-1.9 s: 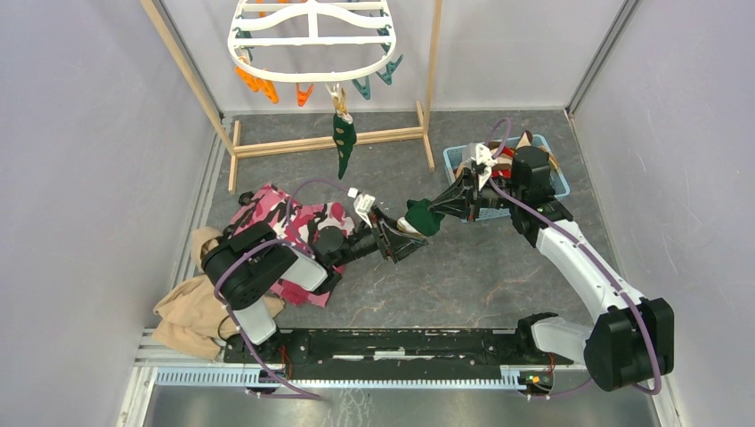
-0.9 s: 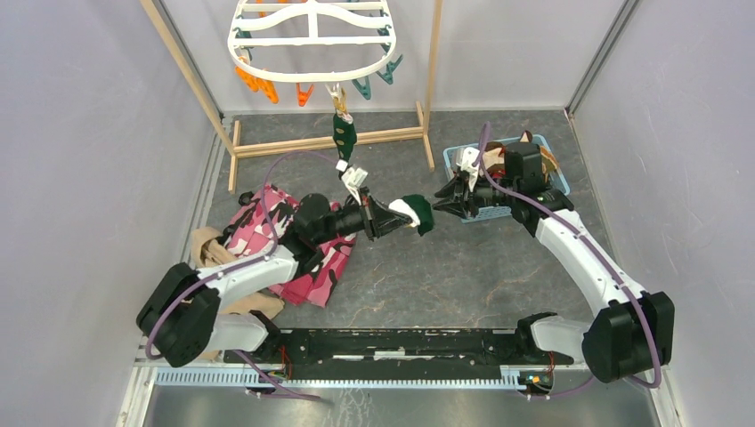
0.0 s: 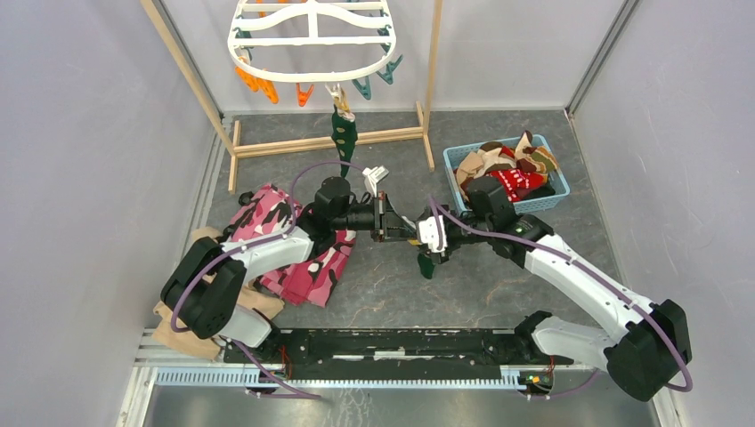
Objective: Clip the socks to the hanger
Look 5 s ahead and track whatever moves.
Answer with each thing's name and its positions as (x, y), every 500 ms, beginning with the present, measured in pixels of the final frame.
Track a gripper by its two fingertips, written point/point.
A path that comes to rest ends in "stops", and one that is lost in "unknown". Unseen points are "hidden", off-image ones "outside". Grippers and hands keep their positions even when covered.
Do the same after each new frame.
green dotted sock with yellow cuff: (423, 254) (420, 256) (416, 259) (413, 262) (412, 263) stops
robot's left gripper: (419, 236)/(419, 236) (413, 234)/(414, 232) (386, 229)/(390, 232) (363, 226)/(375, 250) (370, 223)/(380, 255) (385, 224)/(391, 252) (395, 228)/(398, 243) (398, 239)/(398, 239) stops
robot's right gripper: (418, 249)/(413, 222) (414, 234)/(414, 232) (411, 236)/(411, 234) (411, 247)/(411, 246) (412, 252)/(411, 250) (411, 254)/(410, 253) (410, 256)/(409, 255) (413, 261)/(408, 249) (414, 257)/(405, 231) (413, 255)/(406, 236) (413, 257)/(408, 243)

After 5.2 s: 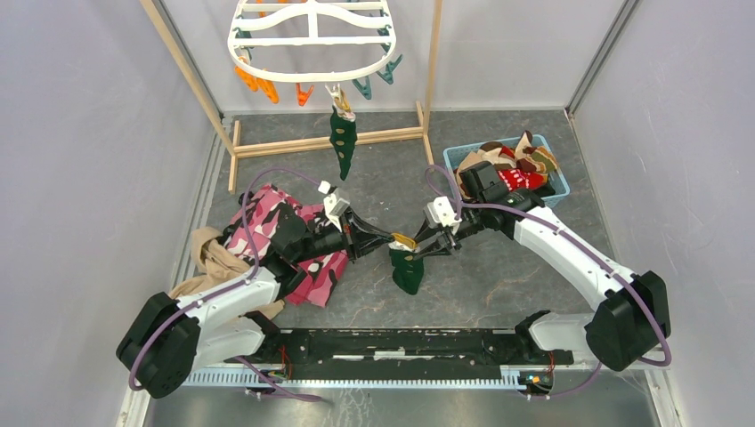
green dotted sock with yellow cuff: (407, 264) (407, 265) (410, 270) (410, 262) (413, 251) (413, 247) (414, 247) (417, 249) stops
robot's left gripper: (394, 236)/(394, 236) (396, 234)/(396, 234) (403, 222)/(409, 234) (364, 204)/(383, 219) (359, 178)/(379, 189) (367, 126)/(389, 127) (372, 102)/(399, 96) (364, 99)/(391, 92) (348, 91)/(373, 83) (347, 85)/(371, 78) (351, 81)/(374, 75)
robot's right gripper: (413, 257)/(409, 246) (411, 252)/(411, 252) (411, 256)/(411, 256) (416, 251)/(416, 251) (418, 238)/(418, 238) (417, 233)/(417, 233) (417, 232)/(417, 232) (420, 235)/(420, 235) stops

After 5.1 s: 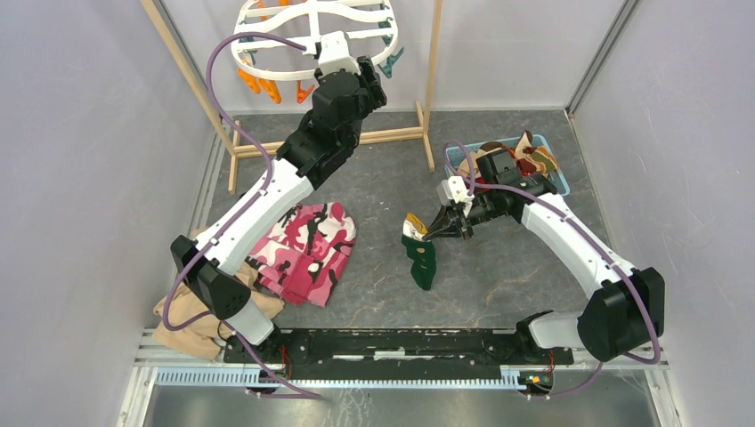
green dotted sock with yellow cuff: (420, 252) (420, 252) (420, 252) (420, 252) (420, 252) (420, 252) (406, 207) (391, 160) (380, 141) (374, 134) (375, 131)
robot's left gripper: (353, 81)/(376, 75) (357, 81)/(378, 77) (357, 81)/(379, 77) (358, 80)/(380, 75) (360, 78)/(377, 74) (364, 73)/(372, 71) stops
robot's right gripper: (422, 236)/(422, 236) (423, 237)/(423, 237) (423, 238)/(423, 238) (423, 238)/(423, 238) (423, 239)/(423, 239) (423, 239)/(423, 239) (418, 207)/(418, 207) (395, 137)/(395, 137) (379, 109)/(379, 109) (378, 103)/(378, 103) (378, 101)/(378, 101)

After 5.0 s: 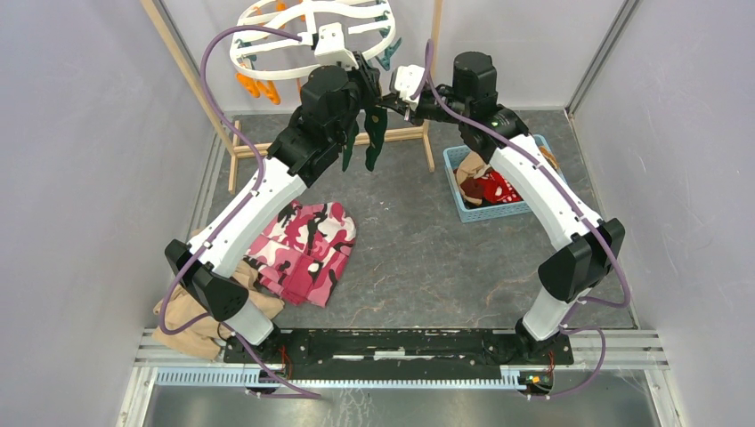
green dotted sock with yellow cuff: (375, 131) (376, 127) (379, 126) (372, 139) (360, 148) (355, 134) stops
green dotted sock with yellow cuff: (348, 129) (341, 131) (343, 127) (338, 132) (326, 141) stops
white clip hanger: (313, 28) (313, 28) (315, 28) (309, 30) (303, 34) (298, 36) stops
robot's left gripper: (368, 72)/(376, 70) (368, 72)/(377, 70) (365, 74)/(383, 71) (356, 80)/(385, 74) (349, 98)/(377, 96) (359, 174)/(378, 192) (341, 219)/(364, 238) (321, 220)/(348, 233) (309, 215)/(338, 225) (302, 210)/(331, 219) (298, 204)/(326, 213)
robot's right gripper: (378, 101)/(378, 101) (378, 95)/(378, 95) (378, 95)/(378, 95) (378, 99)/(379, 94) (389, 136)/(394, 107) (429, 190)/(436, 153) (468, 200)/(483, 172) (473, 193)/(490, 167) (476, 189)/(496, 164) (489, 183)/(513, 161) (505, 171)/(535, 160)

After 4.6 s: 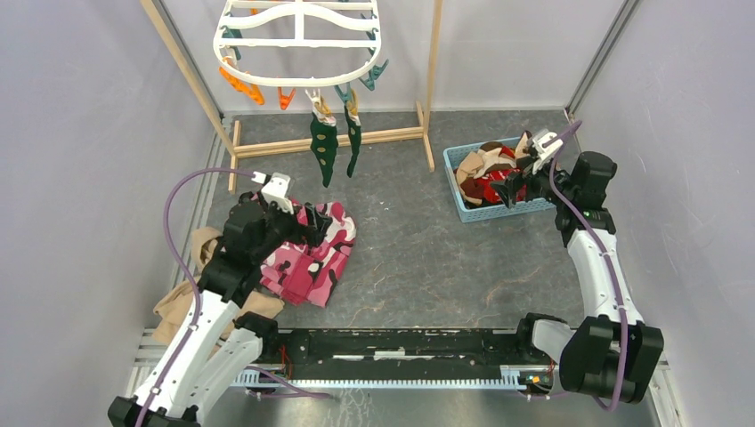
robot's right gripper: (491, 182)/(517, 161) (506, 169)/(537, 159) (525, 127)/(547, 124) (515, 147)/(533, 146) (522, 143)/(533, 143) (534, 135)/(534, 135) (546, 118)/(546, 118) (526, 127)/(527, 127) (521, 138)/(523, 137) (526, 159)/(544, 151) (562, 169)/(567, 168)

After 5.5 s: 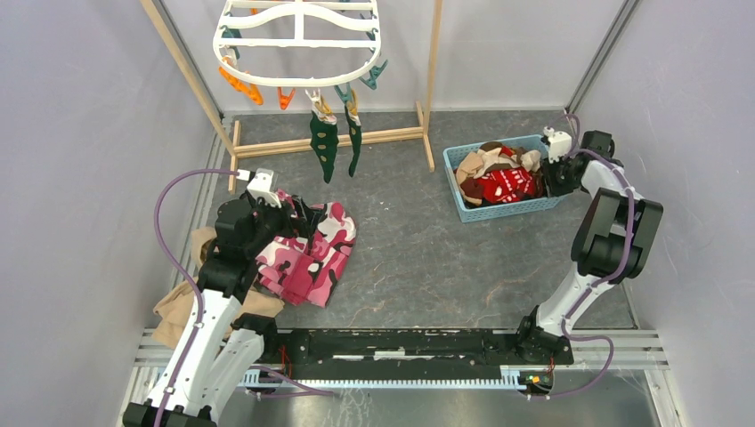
tan and brown striped sock: (532, 164) (532, 164) (534, 161) (541, 150) (549, 139) (551, 129) (534, 125) (462, 186) (432, 210) (430, 211) (428, 218)
robot's left gripper: (292, 204)/(320, 210) (291, 204)/(320, 209) (291, 204)/(320, 209) (291, 204)/(320, 209) (291, 204)/(320, 209) (291, 204)/(320, 209) (309, 205)/(333, 218) (358, 220)/(369, 249) (402, 238)/(422, 262) (418, 226)/(438, 248) (426, 224)/(434, 231)
robot's right gripper: (540, 192)/(545, 191) (541, 152)/(561, 143) (515, 160)/(532, 153) (543, 136)/(543, 135) (555, 107)/(556, 107) (576, 64)/(576, 64) (548, 75)/(548, 75) (452, 158)/(452, 158) (432, 185)/(432, 185) (427, 189)/(427, 189) (426, 191)/(426, 191)

